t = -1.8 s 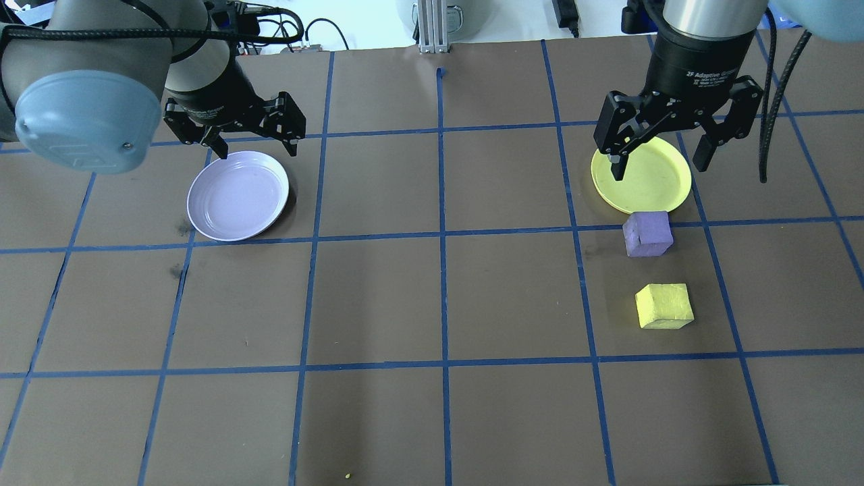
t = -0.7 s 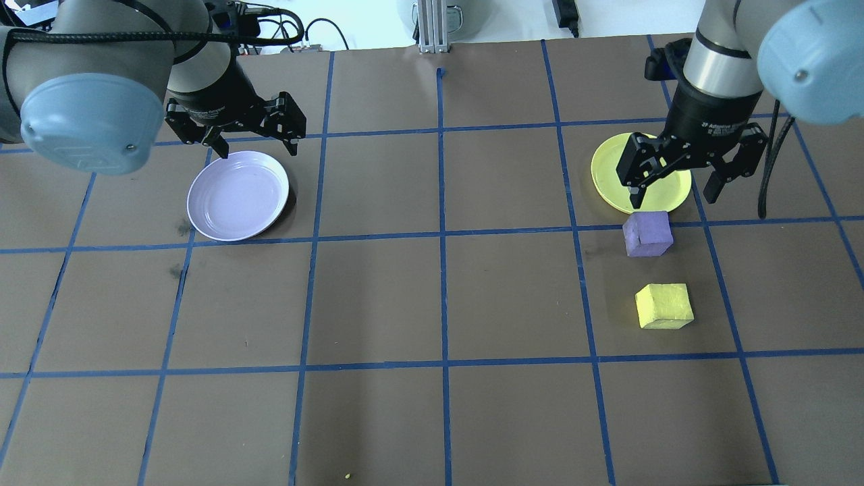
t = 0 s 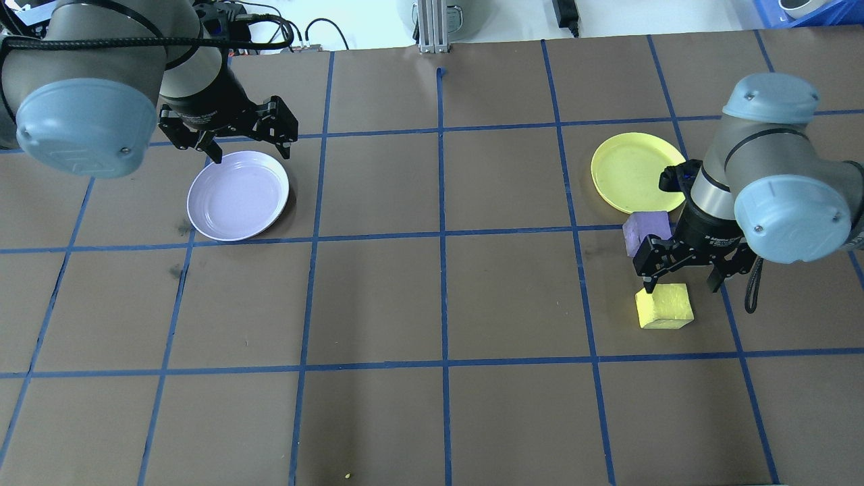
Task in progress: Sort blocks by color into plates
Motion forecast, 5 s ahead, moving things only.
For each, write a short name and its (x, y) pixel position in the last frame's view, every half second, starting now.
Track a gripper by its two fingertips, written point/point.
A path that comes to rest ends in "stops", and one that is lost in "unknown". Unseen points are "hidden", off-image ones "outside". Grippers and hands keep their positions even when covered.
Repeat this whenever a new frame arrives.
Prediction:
yellow block: (664, 306) (664, 306) (664, 306) (661, 304) (677, 275) (692, 200) (664, 168) (647, 163) stops
robot's right gripper: (649, 291)/(708, 291) (638, 301)/(695, 302) (636, 314)/(689, 316) (653, 316)/(667, 316) (666, 290)/(684, 290) (685, 212)/(707, 212) (650, 164)/(672, 163) (625, 163)/(674, 162) (631, 159)/(682, 159) (625, 199)/(677, 199) (631, 237)/(655, 237)

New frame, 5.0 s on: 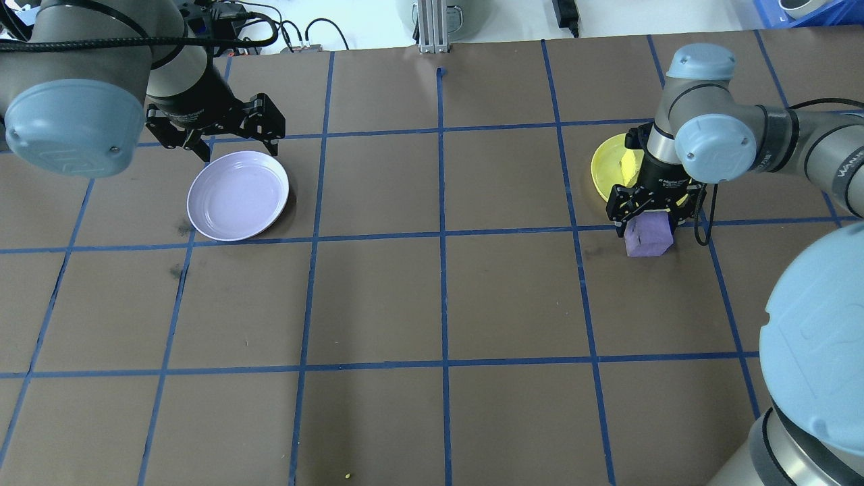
purple block: (648, 234) (643, 235) (552, 241) (417, 253) (379, 263) (373, 262) stops
robot's left gripper: (210, 156)/(273, 151) (210, 156)/(273, 151) (210, 155)/(273, 150) (210, 156)/(273, 150) (210, 156)/(273, 151) (209, 155)/(273, 150) (224, 162)/(286, 155) (292, 191)/(351, 188) (328, 237)/(382, 236) (337, 252)/(388, 250) (346, 262)/(388, 261)
robot's right gripper: (632, 239)/(654, 238) (631, 240)/(656, 240) (539, 245)/(569, 246) (399, 255)/(432, 257) (349, 260)/(403, 265) (352, 256)/(405, 261) (422, 201)/(477, 210) (540, 161)/(606, 172) (569, 146)/(641, 159) stops

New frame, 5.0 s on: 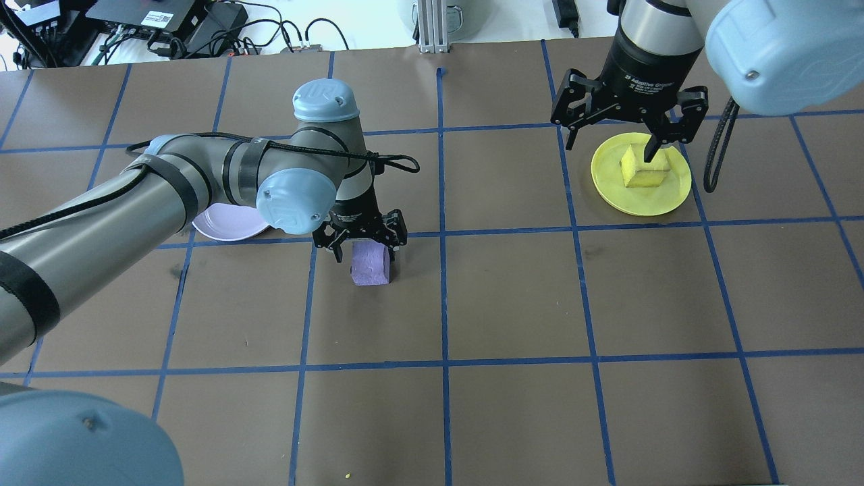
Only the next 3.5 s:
purple block: (370, 262) (368, 262) (348, 232) (291, 177) (238, 164) (225, 177) (236, 194) (238, 197)
robot's left gripper: (348, 263)/(386, 262) (368, 264)/(368, 264) (356, 241)/(356, 241) (284, 165)/(284, 165) (232, 157)/(232, 157) (195, 169)/(239, 171) (185, 175)/(231, 177) (194, 154)/(248, 154)

